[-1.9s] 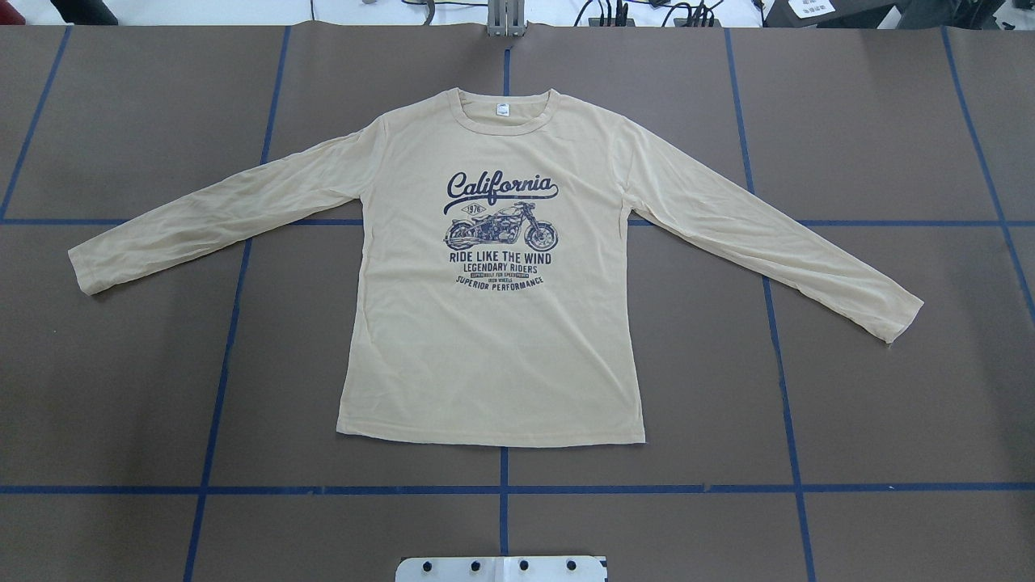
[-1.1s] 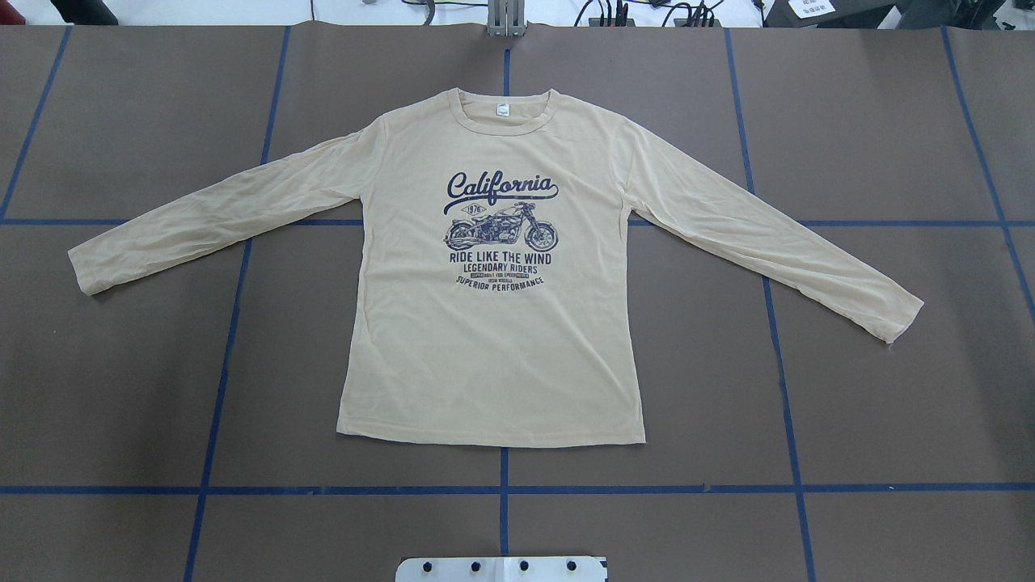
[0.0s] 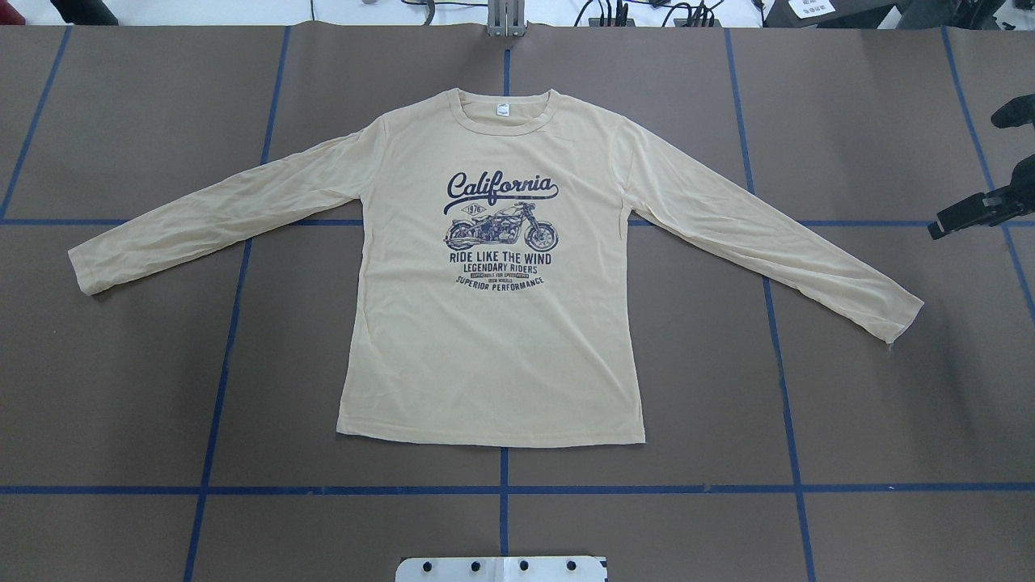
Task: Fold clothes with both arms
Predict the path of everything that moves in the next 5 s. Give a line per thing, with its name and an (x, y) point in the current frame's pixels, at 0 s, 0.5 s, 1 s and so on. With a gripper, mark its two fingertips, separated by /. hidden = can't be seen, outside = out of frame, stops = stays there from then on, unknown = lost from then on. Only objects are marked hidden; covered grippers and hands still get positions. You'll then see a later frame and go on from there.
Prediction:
cream long-sleeve shirt: (496, 264) (496, 264) (496, 264) (496, 264) (496, 264) (496, 264) (496, 264) (495, 264) (488, 261) (470, 257) (459, 257)
robot's right gripper: (934, 233)/(987, 220) (903, 283)/(949, 267) (884, 303)/(929, 284) (888, 310)/(933, 292) (893, 314)/(930, 299) (896, 312)/(919, 303) (901, 303)/(902, 302) (893, 263)/(894, 263) (812, 176)/(813, 176) (679, 87)/(680, 87) (494, 37)/(495, 37)

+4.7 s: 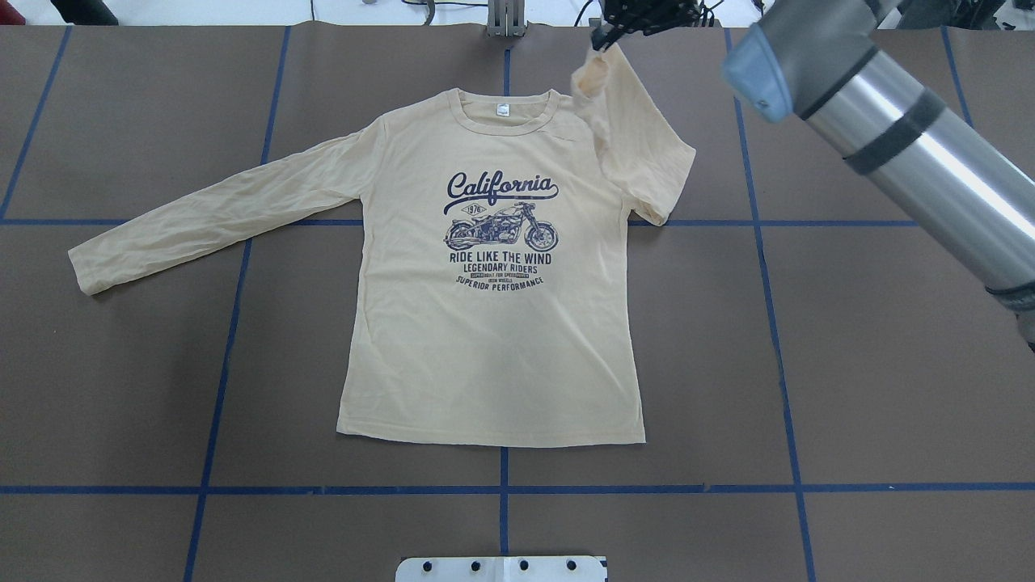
robot's left gripper: outside outside outside outside outside outside outside (40, 187)/(95, 183) (49, 235)/(104, 233) (49, 258)/(104, 256) (58, 266)/(103, 265)
robot's right gripper: (594, 47)/(595, 48) (437, 57)/(439, 57) (415, 107)/(416, 107) (410, 128)/(412, 128) (389, 132)/(410, 132) (359, 121)/(421, 129) (406, 137)/(466, 146) (497, 152)/(559, 156) (649, 160)/(712, 155) (687, 163)/(749, 157) (688, 163)/(750, 157)

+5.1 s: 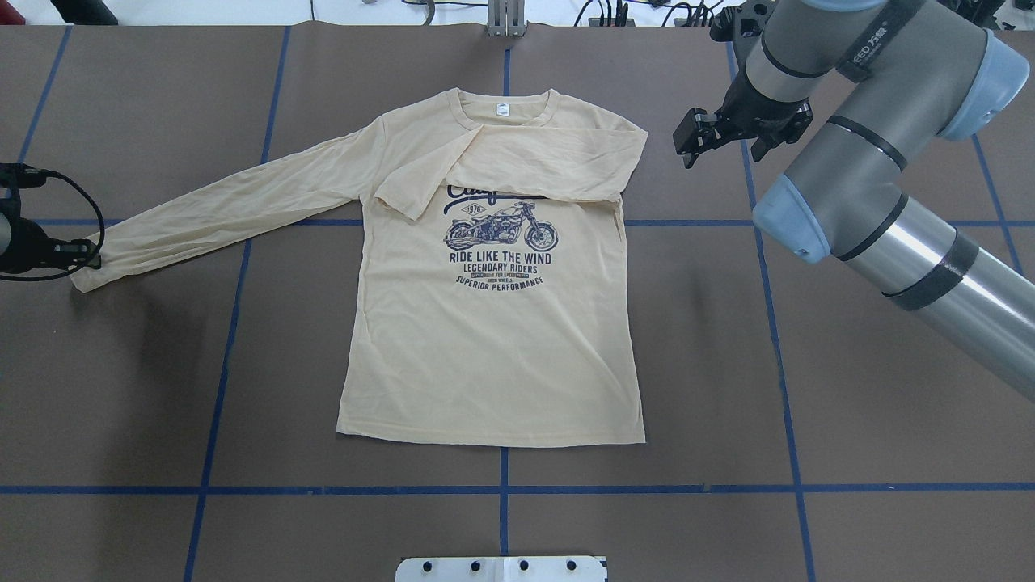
cream long-sleeve shirt: (451, 265) (453, 265) (457, 265) (471, 263) (484, 263) (495, 268) stops
robot's left gripper: (68, 266)/(99, 265) (93, 265)/(99, 265) (129, 252)/(130, 252) (215, 146)/(217, 146) (338, 82)/(339, 81) (480, 105)/(481, 104) (512, 141)/(514, 140) (534, 178)/(535, 177) (567, 230)/(568, 229) (572, 249)/(592, 241) (542, 251)/(596, 231)
robot's right gripper: (688, 163)/(751, 156) (695, 166)/(758, 159) (721, 182)/(783, 174) (770, 219)/(833, 211) (797, 242)/(860, 234) (799, 246)/(861, 237) (793, 250)/(855, 241) (784, 255)/(845, 245) (783, 258)/(844, 248) (780, 256)/(841, 247) (757, 257)/(815, 250)

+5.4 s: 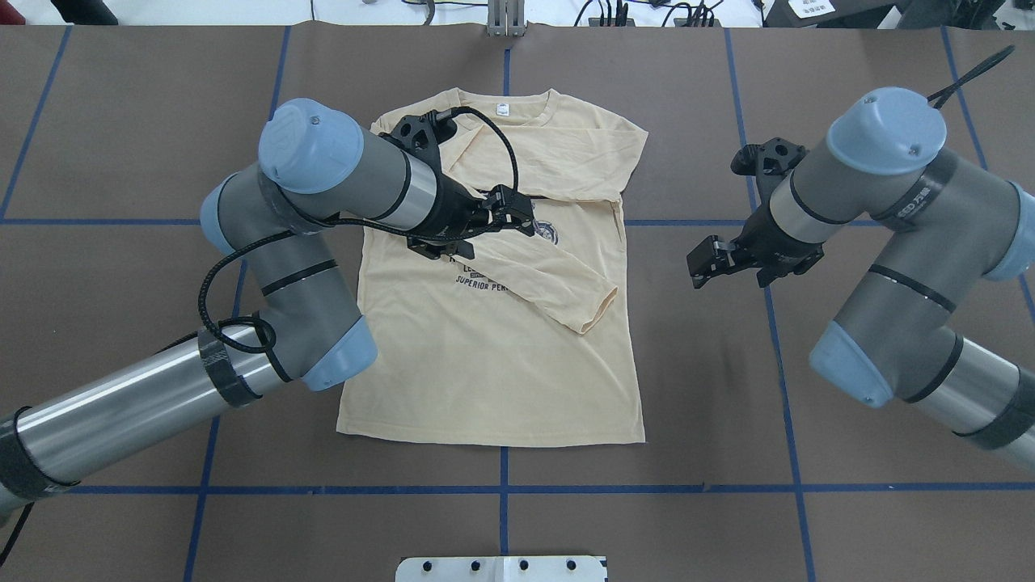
robot's left gripper: (476, 252)/(531, 231) (402, 266)/(457, 249) (386, 269)/(441, 253) (385, 270)/(440, 254) (385, 273)/(440, 256) (380, 276)/(435, 260) (378, 278)/(433, 261) (377, 278)/(432, 262) (367, 288)/(421, 272) (354, 355)/(413, 342) (345, 405)/(405, 393)
robot's right gripper: (698, 283)/(757, 281) (622, 379)/(685, 382) (599, 444)/(662, 446) (604, 442)/(666, 444) (612, 432)/(673, 435) (611, 440)/(667, 442) (622, 442)/(652, 443) (635, 431)/(635, 431) (632, 421)/(633, 421) stops

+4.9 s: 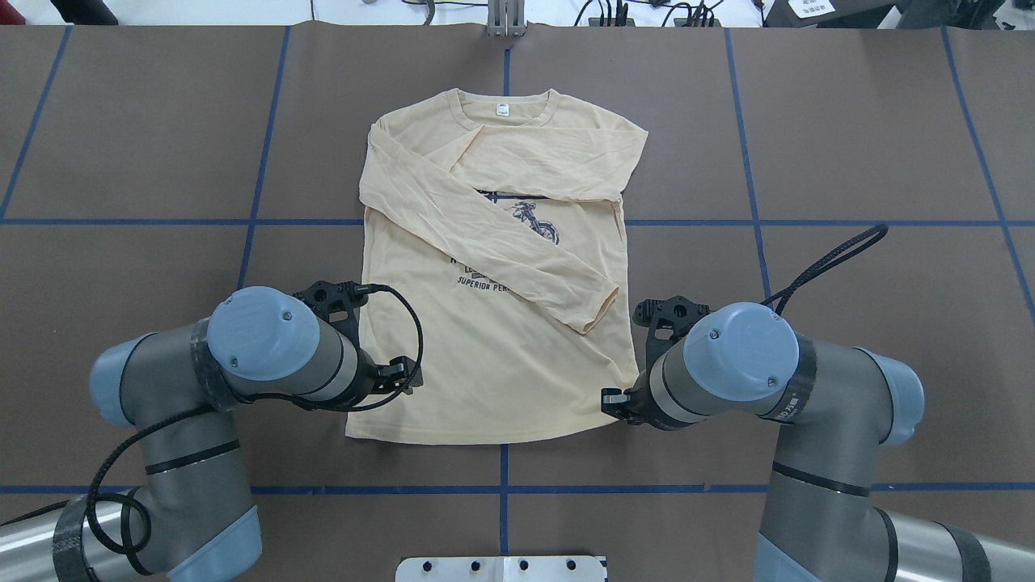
cream long-sleeve shirt: (498, 270) (498, 270) (498, 269) (498, 269) (497, 270) (495, 278) (498, 275) (502, 269) (503, 260) (500, 235) (501, 226)
robot's left gripper: (348, 399)/(409, 386) (338, 411)/(394, 400) (339, 420)/(388, 411) (355, 423)/(377, 419) (358, 428)/(361, 427) (353, 437)/(356, 437) (361, 490)/(364, 490) (351, 444)/(354, 444) (308, 299)/(312, 299) (322, 221)/(325, 221) (334, 198)/(337, 198)
robot's right gripper: (633, 416)/(633, 416) (631, 415)/(632, 415) (631, 408)/(632, 408) (633, 404)/(634, 404) (636, 400)/(636, 400) (654, 410)/(655, 410) (684, 481)/(684, 481) (687, 429)/(687, 429) (680, 301)/(681, 302) (674, 187)/(674, 187) (647, 137)/(648, 137)

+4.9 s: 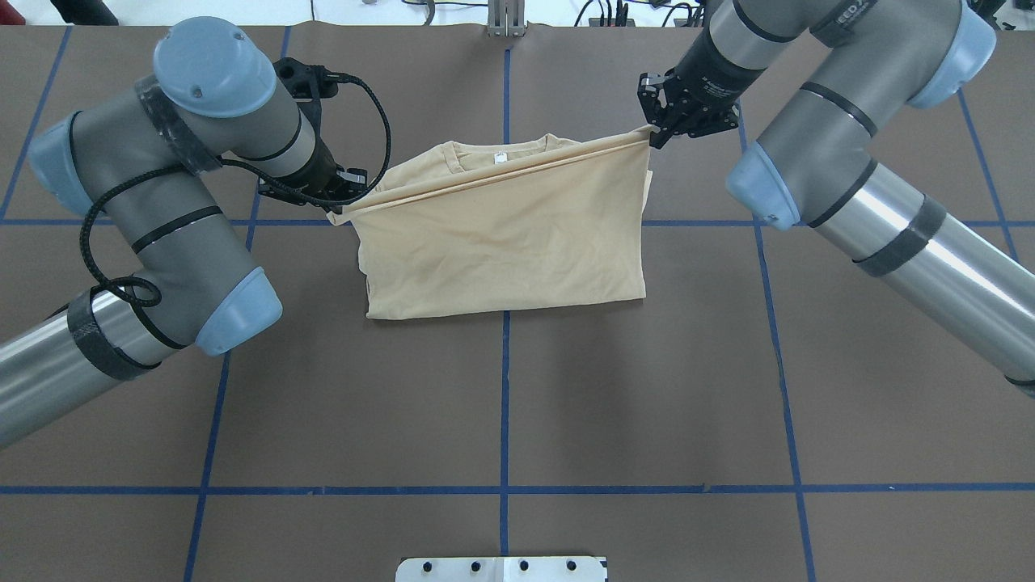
robot's left gripper: (334, 207)/(337, 207) (334, 168)/(336, 168) (358, 155)/(360, 155) (373, 163)/(375, 163) (368, 162)/(370, 162) (374, 159)/(376, 158) (373, 159)/(376, 159) (358, 160)/(381, 157) (334, 155)/(390, 148) (325, 153)/(385, 146) (322, 153)/(383, 145)
robot's right gripper: (655, 144)/(655, 144) (643, 136)/(643, 136) (635, 144)/(635, 144) (628, 156)/(629, 156) (630, 152)/(631, 152) (618, 154)/(618, 154) (615, 153)/(615, 153) (619, 152)/(620, 152) (610, 152)/(639, 157) (613, 183)/(668, 192) (613, 251)/(667, 257)

